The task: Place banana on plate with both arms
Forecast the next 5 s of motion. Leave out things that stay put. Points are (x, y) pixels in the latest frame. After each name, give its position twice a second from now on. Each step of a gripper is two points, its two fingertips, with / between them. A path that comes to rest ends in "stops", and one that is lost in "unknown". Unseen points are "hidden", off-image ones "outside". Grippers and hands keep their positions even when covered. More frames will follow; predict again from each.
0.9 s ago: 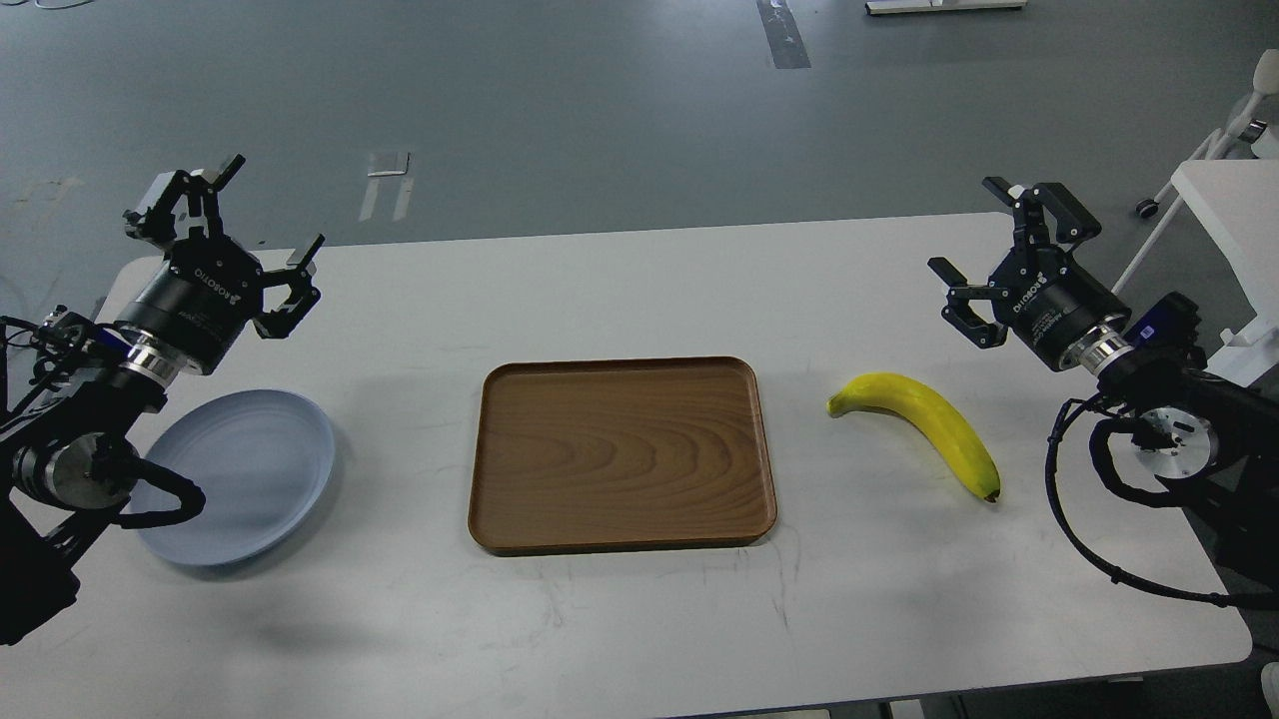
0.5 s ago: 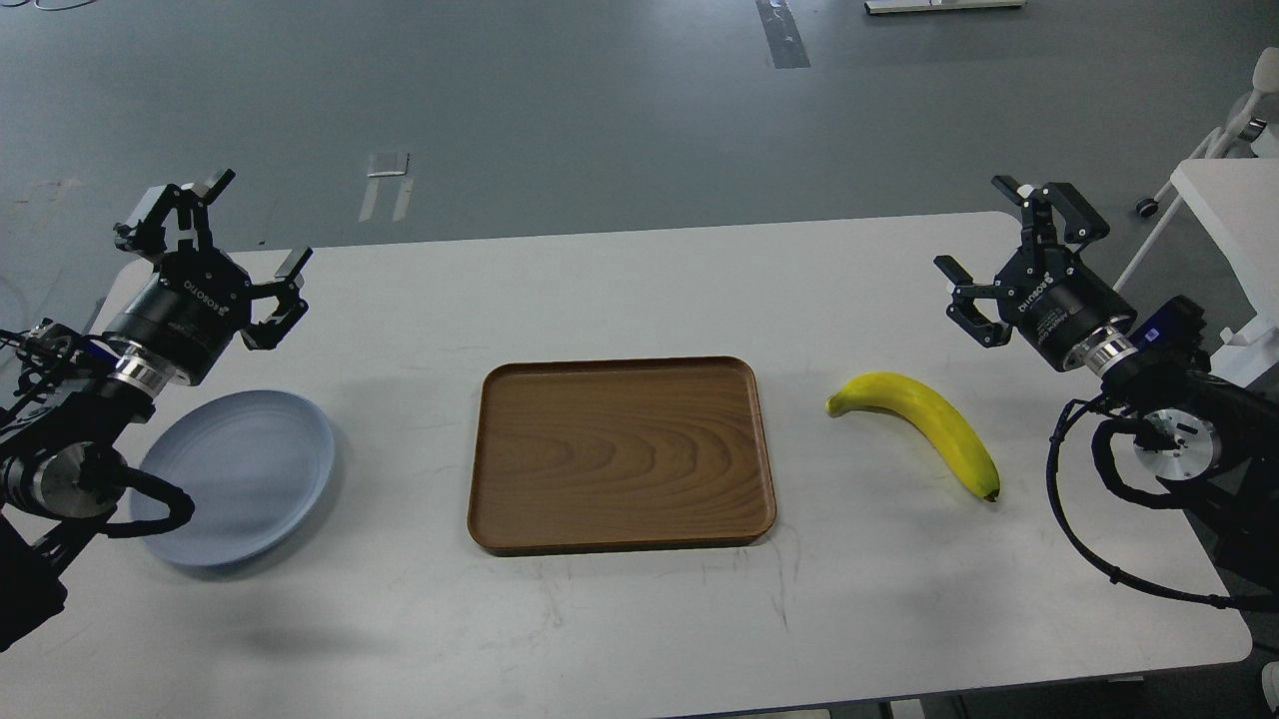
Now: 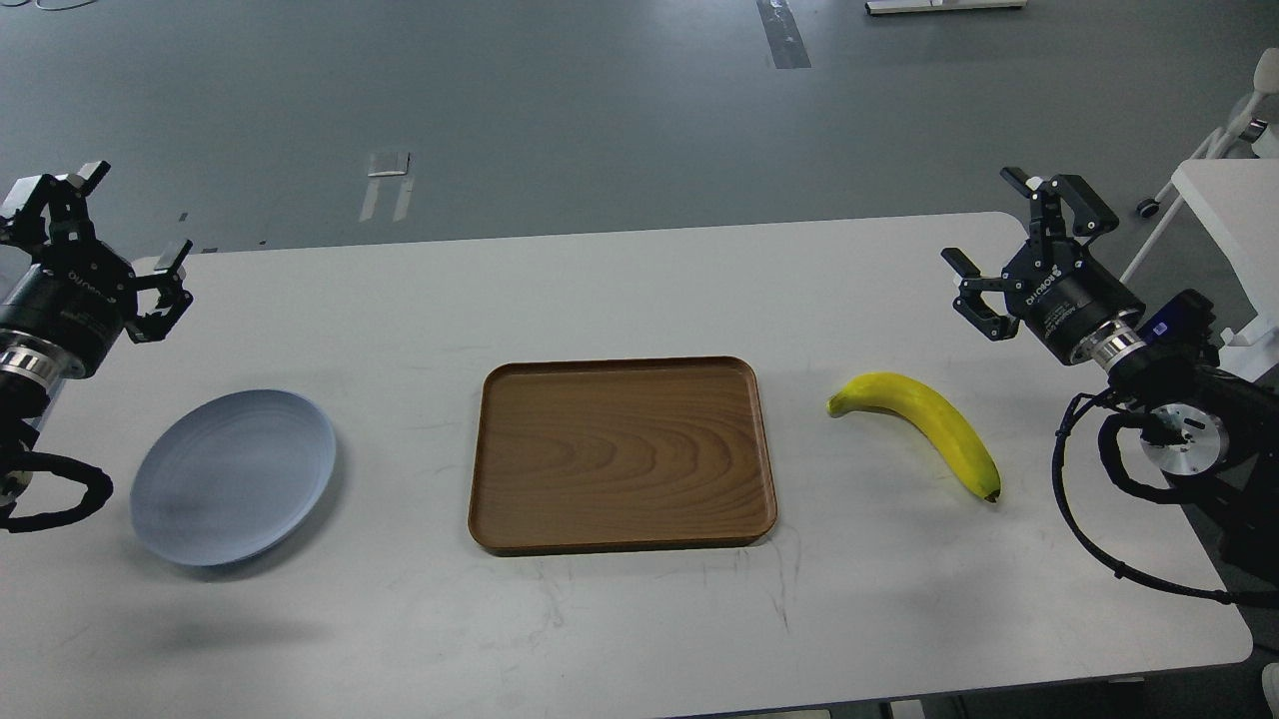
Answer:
light blue plate: (234, 477) (234, 477) (234, 477) (234, 477) (232, 476) (241, 464) (400, 447) (561, 430) (693, 421) (654, 425) (651, 434)
robot's left gripper: (93, 160)/(173, 231) (266, 210)/(247, 257) (214, 428)/(145, 431) (185, 455)/(112, 460) (159, 476)/(154, 476) (162, 447)/(162, 447) (287, 298)/(287, 298) (557, 311)/(557, 311) (644, 358)/(644, 358) (602, 371)/(599, 370) (608, 368)/(552, 355)
robot's right gripper: (1015, 169)/(957, 243) (1018, 172)/(961, 246) (1027, 174)/(969, 248) (1028, 175)/(970, 249) (1027, 176)/(969, 250) (1028, 175)/(970, 249) (1069, 166)/(1009, 241) (1142, 171)/(1080, 246) (1202, 163)/(1137, 242) (1194, 168)/(1130, 246) (1185, 171)/(1121, 249)

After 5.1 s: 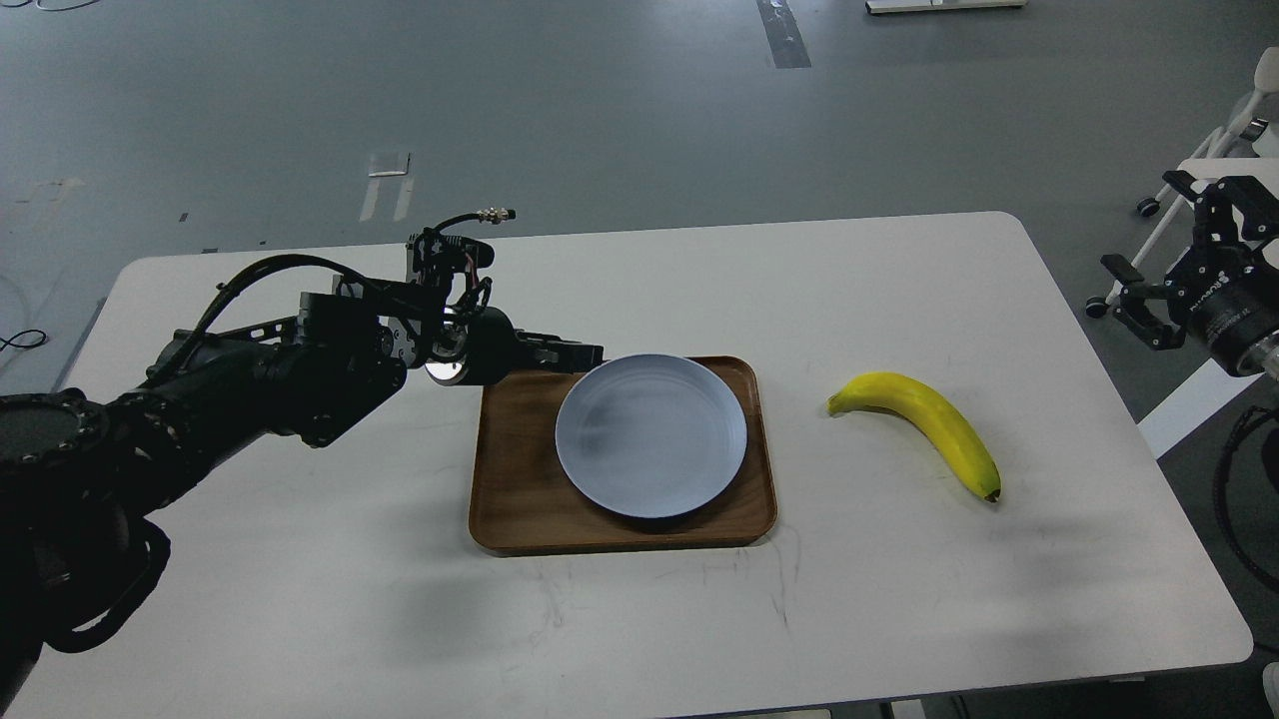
yellow banana: (923, 421) (923, 421) (923, 421) (923, 421) (918, 409) (900, 369) (883, 330) (784, 315) (721, 365) (658, 415) (647, 423)
robot's left gripper: (613, 343)/(556, 336) (402, 111)/(417, 188) (216, 177)/(269, 248) (217, 177)/(269, 248) (224, 178)/(274, 249) (214, 169)/(266, 241) (214, 152)/(268, 225) (205, 135)/(261, 209) (178, 131)/(237, 206) (169, 130)/(227, 205) (164, 133)/(223, 208)
robot's right gripper: (1181, 173)/(1118, 250) (1150, 182)/(1090, 258) (1008, 217)/(998, 289) (954, 362)/(1016, 355) (931, 410)/(987, 388) (949, 425)/(949, 425) (936, 368)/(936, 368) (732, 335)/(732, 335) (672, 417)/(673, 416) (656, 424)/(703, 387) (738, 189)/(791, 208)

